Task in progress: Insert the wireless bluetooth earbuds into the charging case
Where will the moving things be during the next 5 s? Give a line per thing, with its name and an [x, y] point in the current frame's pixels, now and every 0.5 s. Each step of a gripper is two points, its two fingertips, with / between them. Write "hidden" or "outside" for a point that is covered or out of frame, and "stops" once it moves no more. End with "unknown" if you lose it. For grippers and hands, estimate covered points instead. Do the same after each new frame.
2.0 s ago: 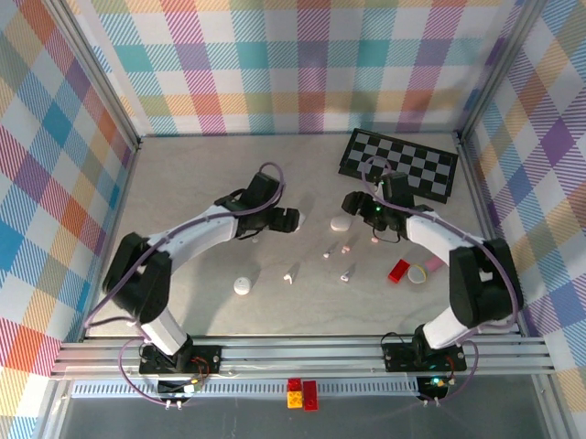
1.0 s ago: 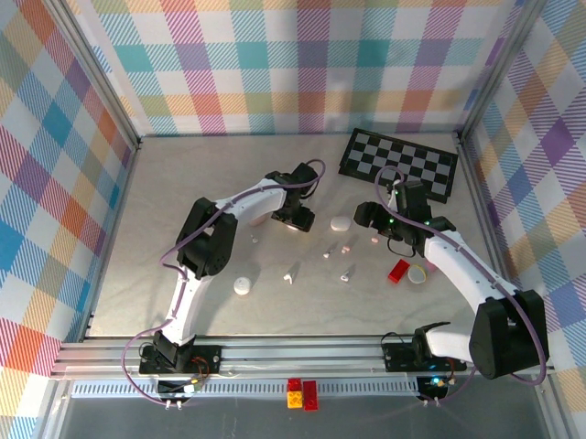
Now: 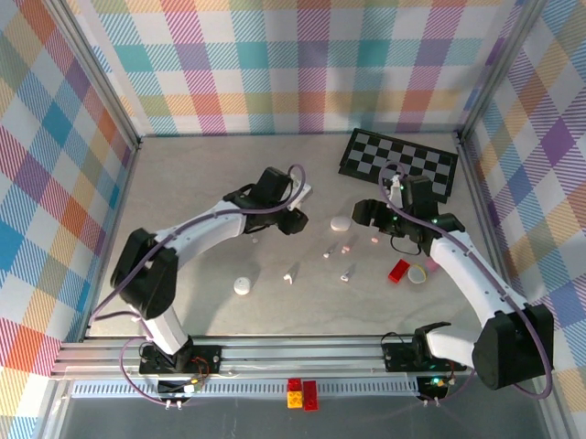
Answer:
white earbud charging case: hidden [327, 227] [328, 227] [328, 221] [339, 199] [335, 199] [331, 205] [332, 209] [330, 217] [325, 215] [320, 211]
robot's left gripper: [294, 214]/[303, 221] [316, 226]/[320, 238] [319, 225]/[323, 238] [317, 214]/[326, 239] [311, 195]/[324, 216] [327, 204]/[327, 222] [331, 209]/[331, 217] [332, 212]/[332, 215] [329, 225]/[329, 230] [321, 220]/[322, 224] [317, 219]/[318, 223]
robot's right gripper: [355, 213]/[375, 219] [334, 215]/[347, 221] [325, 226]/[333, 230] [333, 219]/[336, 219] [347, 198]/[349, 197] [342, 202]/[344, 199] [340, 207]/[340, 203] [339, 208]/[341, 201] [341, 195]/[353, 183] [350, 207]/[369, 205] [333, 252]/[353, 251]

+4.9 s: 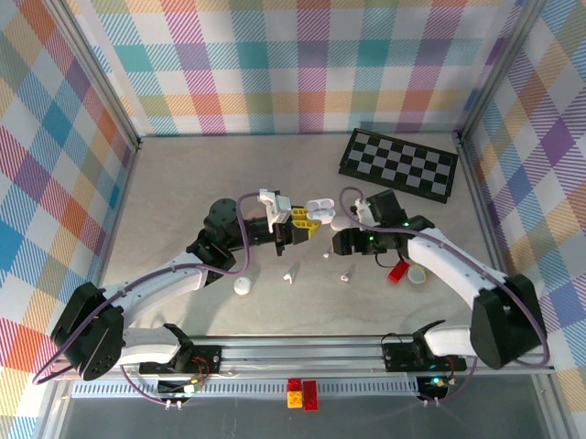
white earbud charging case: [320, 211] [318, 210] [314, 208] [307, 205] [303, 206] [304, 208] [304, 209] [305, 209] [309, 214] [314, 219] [320, 221]
white earbud: [345, 278] [345, 278] [345, 279] [343, 281] [342, 282] [342, 283] [342, 284] hidden hidden [337, 221] [334, 223]
robot's left gripper: [318, 219]/[319, 223] [315, 217]/[316, 222] [310, 215]/[312, 219] [301, 209]/[303, 213] [301, 212]/[302, 216] [301, 215]/[303, 219] [301, 215]/[303, 219] [301, 215]/[302, 219] [303, 218]/[305, 222] [314, 229]/[315, 233] [324, 234]/[325, 237]
robot's right gripper: [336, 246]/[356, 244] [327, 267]/[345, 265] [327, 271]/[343, 269] [332, 282]/[346, 281] [334, 277]/[344, 276] [336, 280]/[344, 279] [337, 279]/[342, 279] [341, 261]/[346, 260] [342, 233]/[347, 232] [340, 214]/[344, 212] [336, 215]/[341, 213]

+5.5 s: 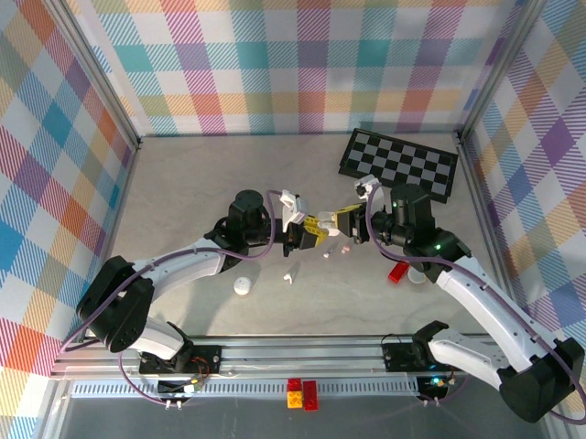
white earbud charging case: [327, 223] [327, 219] [314, 209] [281, 191] [256, 177] [256, 178] stops
white earbud: [331, 225] [331, 223] [319, 214] [289, 194] [265, 179] [265, 180] stops
robot's left gripper: [326, 231]/[327, 234] [327, 228]/[327, 232] [310, 214]/[311, 217] [264, 190]/[266, 193] [254, 185]/[257, 188] [255, 188]/[257, 190] stops
robot's right gripper: [335, 215]/[339, 213] [333, 220]/[339, 216] [340, 212]/[355, 206] [319, 236]/[334, 236] [294, 277]/[302, 276] [286, 275]/[293, 275] [288, 276]/[291, 276] [297, 267]/[301, 266] [290, 277]/[297, 276] [287, 276]/[289, 275] [305, 268]/[307, 267]

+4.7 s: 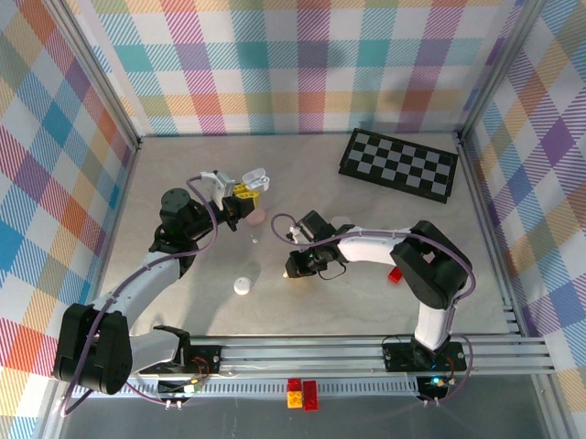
white earbud charging case: [255, 181] [255, 182] [255, 181] [255, 181] [255, 182] [255, 182] [255, 183] [258, 185] [262, 188] [271, 194] [293, 206]
white earbud: [266, 183] [266, 184] [265, 183] [265, 183] [265, 183] [265, 184] [265, 185] [267, 187] [272, 191] [280, 196] [301, 209]
white earbud: [287, 275] hidden hidden hidden [339, 271] hidden hidden hidden hidden hidden [326, 213]
robot's left gripper: [255, 189]/[257, 192] [255, 190]/[258, 193] [255, 190]/[257, 193] [254, 190]/[257, 192] [255, 190]/[257, 193] [254, 191]/[256, 194] [254, 191]/[256, 194] [254, 191]/[256, 194] [254, 191]/[257, 194] [271, 203]/[273, 206] [291, 214]/[293, 217]
robot's right gripper: [289, 274]/[290, 274] [322, 268]/[324, 267] [348, 271]/[350, 270] [331, 275]/[340, 271] [337, 260]/[351, 259] [329, 263]/[340, 263] [331, 270]/[341, 269] [335, 272]/[343, 272] [338, 271]/[342, 270] [342, 238]/[345, 237] [330, 211]/[334, 208]

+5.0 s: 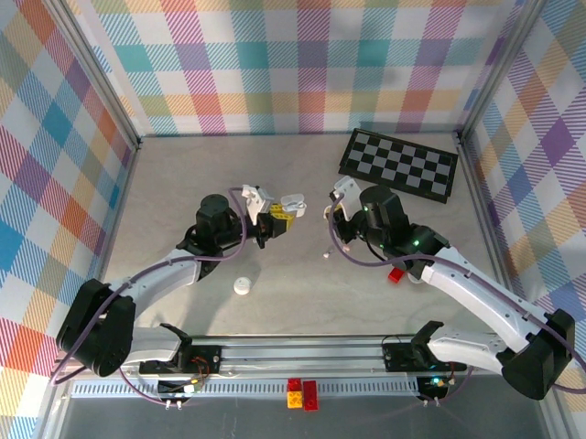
white earbud charging case: [293, 206] [303, 207] [307, 207] [308, 206] [308, 203] [308, 202] [302, 209] [301, 214] [299, 215] stops
white earbud: [301, 209] hidden hidden hidden hidden [315, 205] [309, 211] [308, 216] [306, 217] [304, 218] hidden
white earbud: [326, 213] [311, 204] [304, 206] [304, 206] [305, 204] [305, 204] [300, 211] [299, 216] [297, 218] [296, 220] hidden
robot's left gripper: [292, 214]/[293, 217] [305, 218]/[307, 221] [307, 216]/[309, 219] [307, 215]/[309, 218] [309, 212]/[310, 215] [307, 211]/[309, 214] [300, 214]/[302, 218] [297, 220]/[299, 223] [296, 219]/[298, 223] stops
robot's right gripper: [329, 211]/[333, 208] [312, 200]/[315, 196] [305, 204]/[309, 200] [304, 204]/[308, 200] [303, 207]/[309, 200] [305, 205]/[321, 189] [305, 186]/[328, 179] [304, 203]/[327, 196] [314, 219]/[335, 202] [305, 182]/[321, 171] [300, 201]/[313, 190]

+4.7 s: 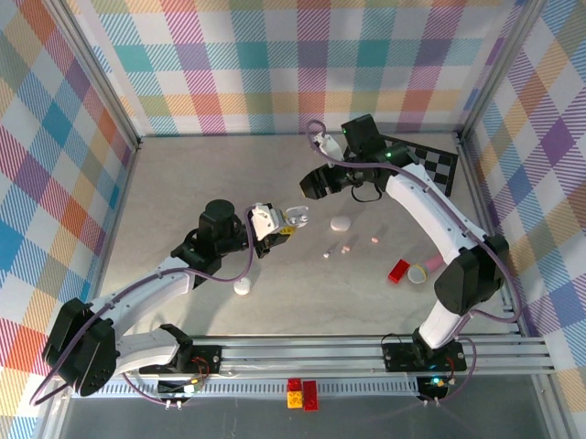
white earbud charging case: [297, 218] [297, 220] [298, 223] [301, 233] [299, 234] [303, 215] hidden hidden [294, 212] stops
robot's left gripper: [293, 223]/[294, 227] [293, 224]/[294, 228] [292, 221]/[294, 225] [294, 236]/[295, 240] [290, 226]/[295, 242] [266, 207]/[288, 235] [241, 207]/[270, 224] [229, 215]/[260, 225] [236, 206]/[263, 219] [243, 207]/[262, 222] [246, 213]/[259, 225]
robot's right gripper: [301, 189]/[316, 180] [301, 206]/[313, 195] [310, 225]/[318, 209] [306, 241]/[306, 226] [304, 239]/[304, 231] [307, 221]/[310, 217] [295, 217]/[300, 217] [289, 216]/[300, 215] [297, 199]/[314, 195] [313, 211]/[331, 206] [313, 210]/[331, 205]

